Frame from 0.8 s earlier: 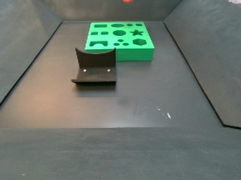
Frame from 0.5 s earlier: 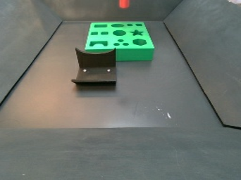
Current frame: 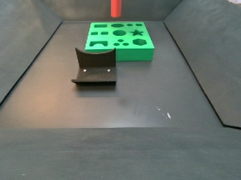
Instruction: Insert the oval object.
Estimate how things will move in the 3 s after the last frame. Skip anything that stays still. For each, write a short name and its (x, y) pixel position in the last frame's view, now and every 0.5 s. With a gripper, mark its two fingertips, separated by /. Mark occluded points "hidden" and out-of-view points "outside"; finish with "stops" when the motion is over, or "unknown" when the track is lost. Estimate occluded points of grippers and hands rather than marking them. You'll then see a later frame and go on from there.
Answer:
red oval peg: (116, 8) (115, 12) (116, 13) (116, 13) (117, 13) (122, 14) (122, 14)
robot gripper: outside outside outside outside outside (123, 4)/(122, 2) (123, 9)/(122, 6)

